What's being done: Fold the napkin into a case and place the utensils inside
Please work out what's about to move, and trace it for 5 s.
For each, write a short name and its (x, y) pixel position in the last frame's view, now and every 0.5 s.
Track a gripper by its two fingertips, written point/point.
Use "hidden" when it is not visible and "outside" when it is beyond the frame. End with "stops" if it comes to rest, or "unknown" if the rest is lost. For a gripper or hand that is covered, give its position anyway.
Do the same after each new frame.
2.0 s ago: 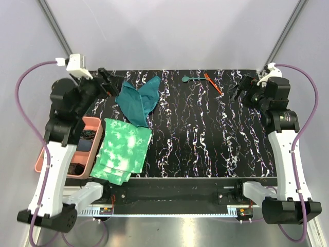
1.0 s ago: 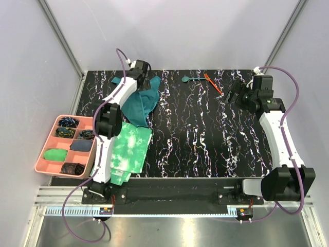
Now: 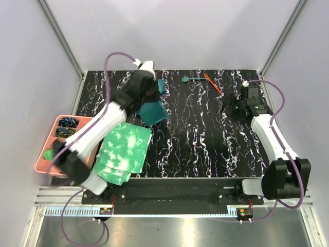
teal napkin: (152, 104) (171, 134) (171, 134) (171, 133) (172, 133) (206, 131) (216, 140) (210, 147) (206, 146) (206, 143) (207, 132)
robot's left gripper: (159, 94)/(159, 94) (154, 141)/(167, 142) (174, 138)/(182, 140) (179, 153)/(186, 156) (180, 150)/(180, 150) (164, 121)/(164, 121) (164, 108)/(164, 108) (152, 97)/(166, 97) (170, 127)/(182, 130) (168, 125)/(181, 124) (164, 114)/(177, 111)
robot's right gripper: (217, 113)/(231, 119) (201, 126)/(214, 130) (193, 139)/(201, 143) (187, 137)/(192, 140) (194, 130)/(194, 130) (241, 89)/(241, 89) (262, 98)/(262, 98) (234, 96)/(241, 99) (225, 115)/(238, 121) (221, 115)/(232, 122) (219, 101)/(231, 108)

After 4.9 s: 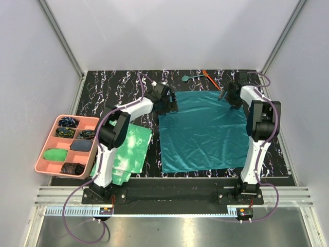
teal napkin: (207, 132) (207, 132) (207, 132) (207, 132) (206, 132) (206, 131) (206, 131) (206, 131) (205, 127) (221, 126) (226, 135)
robot's left gripper: (166, 114)/(178, 110) (168, 115)/(183, 114) (168, 141)/(181, 143) (167, 142)/(180, 143) (160, 149)/(175, 149) (159, 159)/(169, 158) (160, 168)/(168, 167) (162, 168)/(168, 168) (163, 164)/(163, 164) (178, 118)/(178, 118) (158, 93)/(158, 93)
robot's right gripper: (220, 101)/(230, 108) (239, 114)/(253, 125) (259, 157)/(263, 168) (258, 158)/(259, 165) (258, 158)/(258, 161) (256, 158)/(256, 158) (255, 158)/(255, 158) (255, 158)/(255, 158) (257, 154)/(257, 154) (289, 111)/(289, 111) (310, 102)/(310, 102)

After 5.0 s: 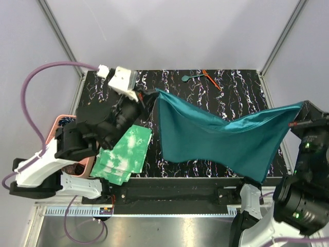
teal napkin: (225, 136) (210, 130) (204, 124) (198, 118) (198, 120) stops
robot's left gripper: (158, 90)/(158, 90) (160, 78)/(160, 78) (159, 82)/(159, 82) (155, 100)/(155, 100) (155, 120)/(155, 120) (154, 127)/(154, 127) (152, 131)/(152, 131) (154, 133)/(154, 133) (155, 134)/(155, 134) (154, 135)/(155, 135) (152, 121)/(161, 119)
robot's right gripper: (309, 101)/(309, 101) (268, 93)/(268, 93) (245, 89)/(245, 89) (243, 105)/(243, 105) (241, 124)/(241, 124) (241, 134)/(241, 134) (242, 135)/(242, 135) (242, 138)/(242, 138) (243, 139)/(243, 139) (242, 139)/(242, 139) (241, 124)/(253, 134)

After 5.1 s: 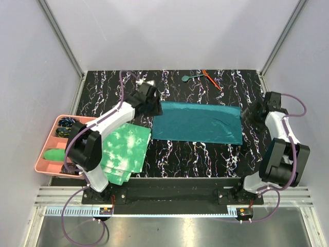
robot's left gripper: (154, 114)/(162, 113) (164, 106)/(165, 106) (160, 105)/(161, 104) (161, 102)/(163, 102) (173, 102)/(174, 101) (185, 118)/(188, 118) (170, 124)/(172, 124) (167, 122)/(170, 122) (165, 125)/(167, 125) (166, 125)/(168, 125) (166, 123)/(169, 123)
robot's right gripper: (241, 119)/(252, 129) (236, 109)/(239, 112) (234, 106)/(237, 108) (232, 100)/(239, 106) (222, 99)/(229, 104) (238, 120)/(239, 120) (239, 129)/(239, 129) (241, 126)/(245, 128) (238, 120)/(246, 123) (237, 123)/(244, 126) (238, 123)/(242, 124)

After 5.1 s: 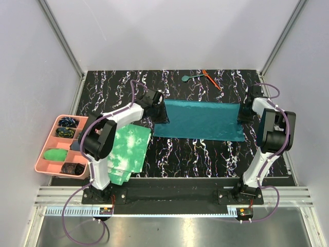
teal napkin: (199, 120) (199, 121) (204, 122) (197, 121) (188, 120) (186, 120) (184, 119) stops
robot's left gripper: (167, 122)/(169, 122) (168, 123)/(170, 122) (169, 119)/(172, 118) (162, 114)/(165, 113) (159, 116)/(162, 115) (160, 123)/(163, 122) (162, 127)/(164, 126) (162, 127)/(164, 126) (162, 127)/(164, 126) (154, 120)/(160, 117) (160, 125)/(166, 123)
robot's right gripper: (239, 123)/(240, 123) (240, 124)/(240, 124) (248, 123)/(248, 123) (220, 109)/(220, 109) (190, 109)/(190, 109) (178, 110)/(178, 110) (173, 113)/(173, 113) (170, 111)/(170, 111) (169, 113)/(169, 113) (165, 113)/(171, 115) (189, 125)/(192, 127)

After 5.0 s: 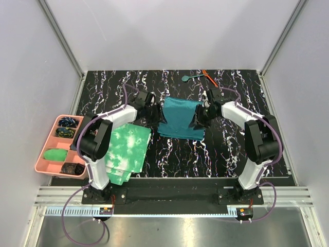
teal napkin: (182, 118) (182, 118) (182, 118) (182, 118) (183, 119) (184, 120) (184, 120) (184, 120) (184, 120) (185, 119) (190, 115)
robot's left gripper: (159, 125)/(166, 122) (155, 126)/(163, 125) (158, 128)/(163, 127) (160, 130)/(162, 129) (162, 129)/(163, 128) (161, 131)/(163, 130) (158, 117)/(166, 117) (158, 108)/(165, 108) (161, 101)/(167, 100) (160, 101)/(166, 99) (155, 96)/(165, 94)
robot's right gripper: (190, 127)/(194, 129) (196, 130)/(203, 132) (199, 133)/(205, 135) (200, 134)/(204, 135) (200, 136)/(203, 137) (204, 138)/(204, 138) (202, 136)/(208, 138) (202, 138)/(206, 140) (201, 139)/(204, 140) (205, 139)/(205, 139) (219, 110)/(220, 110)

